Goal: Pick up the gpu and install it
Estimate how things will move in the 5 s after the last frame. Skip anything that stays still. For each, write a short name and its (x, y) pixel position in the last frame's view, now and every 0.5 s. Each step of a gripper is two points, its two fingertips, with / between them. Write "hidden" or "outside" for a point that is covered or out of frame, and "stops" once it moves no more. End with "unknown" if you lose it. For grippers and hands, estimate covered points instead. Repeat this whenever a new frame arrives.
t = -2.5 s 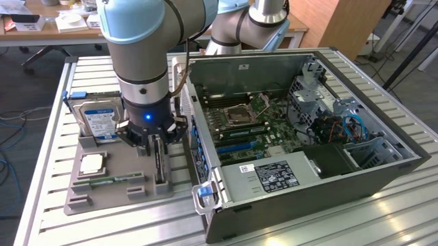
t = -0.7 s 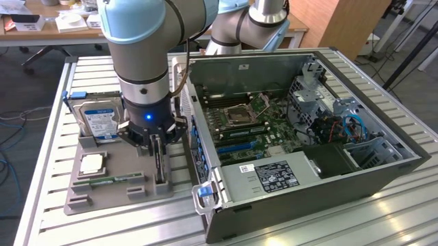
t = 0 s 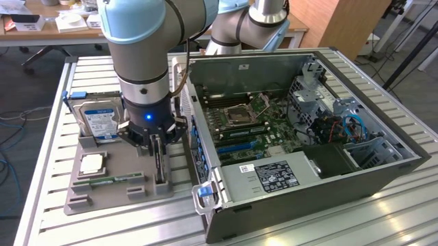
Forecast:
graphics card: (159, 154) (159, 154) (159, 154) (159, 154) (159, 154) (159, 154) (159, 153) (159, 153) (159, 152) (158, 149) (158, 146)
gripper: (162, 151)/(151, 152) (160, 151)/(153, 152) (160, 151)/(153, 152) (160, 151)/(153, 152) (161, 151)/(153, 152) (161, 151)/(153, 152) (161, 151)/(153, 152) (161, 150)/(153, 151) (160, 148)/(153, 149) (160, 145)/(152, 146) (160, 142)/(152, 143)

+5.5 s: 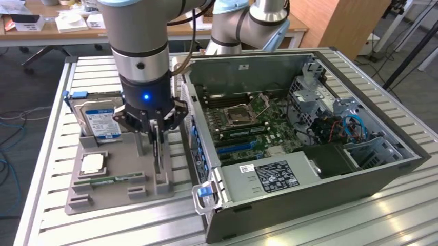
graphics card: (157, 143) (157, 142) (157, 141) (157, 141) (157, 139) (156, 136) (156, 133) (156, 129) (155, 124) (154, 118) (153, 111)
gripper: (159, 139)/(151, 140) (159, 138)/(151, 138) (159, 138)/(151, 138) (159, 138)/(151, 138) (159, 135)/(151, 136) (159, 132)/(150, 132) (158, 128)/(150, 129) (157, 124)/(149, 125) (157, 119)/(148, 120) (156, 113)/(147, 113) (155, 106)/(146, 107)

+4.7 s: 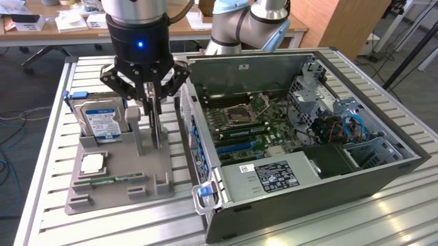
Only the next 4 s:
graphics card: (154, 115) (153, 107) (152, 100) (151, 93) (150, 86) (150, 86) (157, 85) (166, 85) (176, 84)
gripper: (156, 110)/(147, 111) (155, 103)/(145, 104) (154, 96)/(144, 97) (153, 87)/(143, 88) (152, 81)/(142, 82) (152, 81)/(142, 82) (156, 81)/(146, 82) (167, 80)/(157, 81) (177, 79)/(167, 80)

